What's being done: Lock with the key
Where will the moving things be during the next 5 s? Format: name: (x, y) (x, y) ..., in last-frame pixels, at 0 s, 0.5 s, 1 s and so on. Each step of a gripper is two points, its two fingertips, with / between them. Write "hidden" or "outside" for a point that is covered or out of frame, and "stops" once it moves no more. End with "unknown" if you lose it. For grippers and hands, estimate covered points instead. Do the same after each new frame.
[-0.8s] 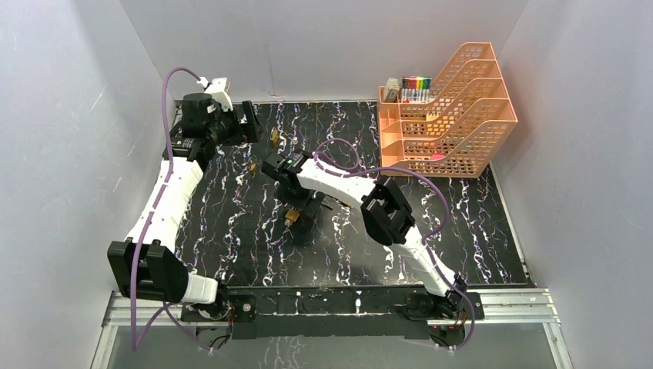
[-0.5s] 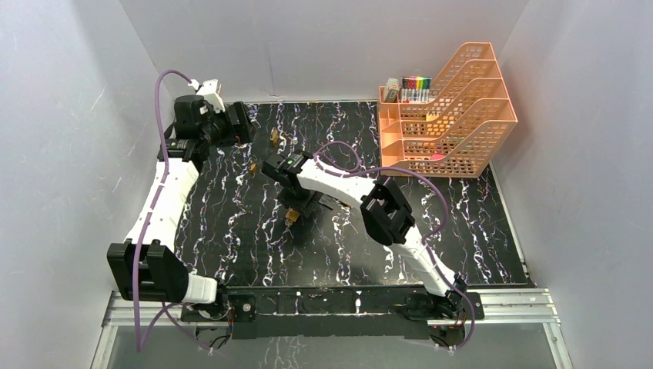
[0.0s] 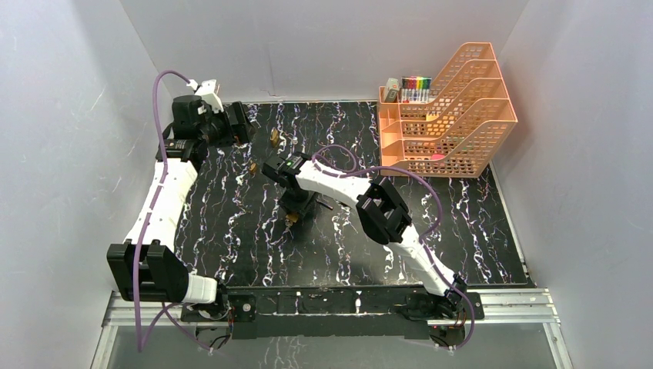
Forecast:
small brass padlock: (292, 217) (293, 221) (306, 192) (310, 191) (305, 186) (307, 178) (309, 173) stops
robot's left gripper: (227, 133)/(255, 129) (227, 135)/(254, 130) (271, 140)/(280, 154) (297, 159)/(292, 174) (302, 169)/(300, 176) (302, 157)/(300, 179) (303, 162)/(297, 185) (319, 169)/(317, 182) (313, 168)/(313, 186) (301, 158)/(302, 173) (303, 160)/(299, 177)
robot's right gripper: (290, 213)/(300, 219) (293, 216)/(302, 218) (306, 179)/(308, 175) (312, 199)/(308, 198) (310, 191)/(305, 188) (312, 183)/(307, 179) (313, 179)/(308, 175) stops

